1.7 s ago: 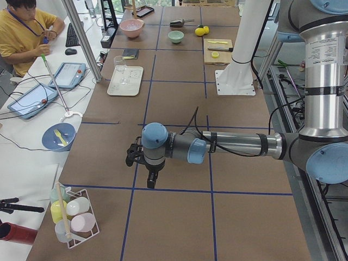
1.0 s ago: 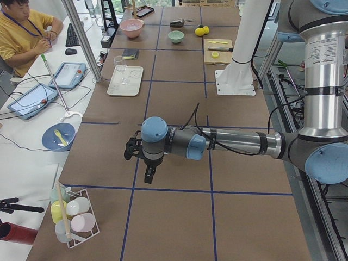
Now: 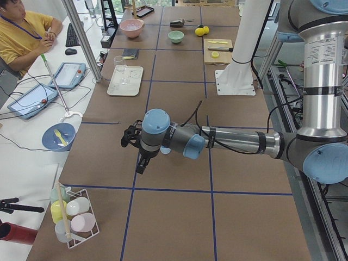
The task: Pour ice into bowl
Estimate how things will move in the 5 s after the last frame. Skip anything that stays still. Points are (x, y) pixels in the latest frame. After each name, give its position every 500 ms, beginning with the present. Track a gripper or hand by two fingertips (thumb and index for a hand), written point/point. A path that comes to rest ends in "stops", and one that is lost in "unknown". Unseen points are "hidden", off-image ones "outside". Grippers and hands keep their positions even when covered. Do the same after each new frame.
green bowl: (176, 36) (176, 36) (176, 36) (176, 36) (176, 36) (174, 37) (171, 39) (169, 57) (167, 76) (170, 85) (172, 86)
robot's right gripper: (176, 2)/outside (175, 4)/(172, 0) (175, 19)/(173, 14) (174, 31)/(173, 26) (174, 33)/(174, 30) (174, 33)/(174, 33) (171, 35)/(171, 34) (169, 52)/(169, 51) (168, 72)/(168, 72) (173, 80)/(173, 79) (174, 80)/(174, 80)

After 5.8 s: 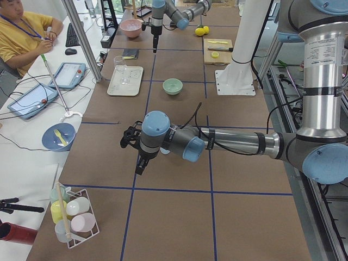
robot's left gripper: (141, 171)/(149, 154) (134, 162)/(145, 147) (128, 144)/(140, 129) (136, 135)/(146, 119) (150, 134)/(155, 119) (156, 140)/(160, 125) (162, 148)/(164, 133) (166, 148)/(167, 134) (168, 149)/(170, 135) stops
robot's right gripper: (155, 53)/(156, 48) (155, 26)/(153, 22) (161, 14)/(158, 10) (164, 14)/(161, 9) stops

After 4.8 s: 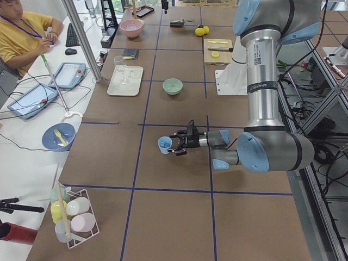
light blue cup: (165, 145) (165, 145) (165, 145) (165, 145) (164, 146) (164, 144) (163, 142) (162, 140) (160, 124) (158, 105) (157, 92)
hand on the right: (47, 34)/(50, 40) (36, 20)/(36, 20) (26, 7)/(23, 2) (27, 8)/(24, 4) stops
robot's left gripper: (168, 150)/(170, 137) (168, 152)/(169, 140) (167, 152)/(169, 139) (164, 154)/(166, 141) (162, 154)/(164, 141) (160, 155)/(161, 143) (159, 154)/(161, 142) (158, 150)/(159, 140) (154, 133)/(157, 126) (153, 110)/(157, 103) (151, 99)/(156, 93)

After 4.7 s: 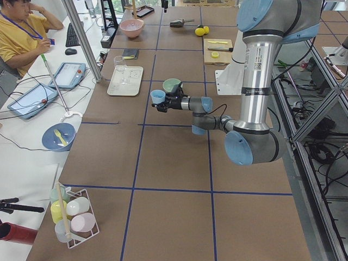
light blue cup: (158, 97) (157, 88) (157, 82) (159, 79) (162, 78) (165, 78) stops
robot's left gripper: (152, 105)/(156, 98) (151, 95)/(155, 90) (149, 87)/(154, 84) (149, 83)/(154, 84) (156, 79)/(160, 81) (158, 78)/(161, 82) (160, 77)/(162, 82) stops

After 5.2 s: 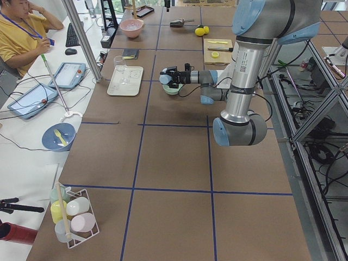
light blue cup: (166, 77) (166, 76) (166, 76) (166, 75) (166, 75) (166, 71) (167, 68) (169, 63) (169, 64) (168, 66) (168, 69)
robot's left gripper: (160, 74)/(161, 83) (160, 72)/(161, 82) (160, 72)/(161, 82) (160, 72)/(161, 82) (160, 71)/(161, 80) (160, 69)/(161, 77) (160, 67)/(161, 74) (161, 64)/(163, 68) (163, 61)/(167, 59) (163, 65)/(167, 60) (160, 74)/(165, 69)

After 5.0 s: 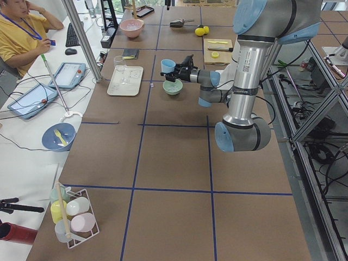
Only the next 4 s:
light blue cup: (168, 67) (162, 89) (157, 110) (151, 131) (151, 138) (151, 144) (153, 143) (155, 143) (158, 144)
hand on the left: (46, 39)/(51, 41) (47, 39)/(51, 42) (47, 40)/(52, 42) (47, 40)/(52, 43) (34, 30)/(39, 30) (21, 20)/(26, 18) (43, 40)/(47, 42) (43, 38)/(48, 40) (41, 35)/(47, 36)
hand on the right: (28, 9)/(24, 4) (29, 10)/(25, 7) (29, 12)/(25, 11) (29, 14)/(26, 15) (27, 13)/(22, 9) (26, 11)/(18, 3) (27, 12)/(23, 9) stops
robot's left gripper: (161, 73)/(165, 68) (151, 94)/(155, 88) (146, 117)/(150, 109) (146, 140)/(149, 130) (144, 150)/(146, 139) (146, 152)/(147, 141) (148, 151)/(150, 141) (152, 151)/(154, 141) (154, 152)/(156, 142)

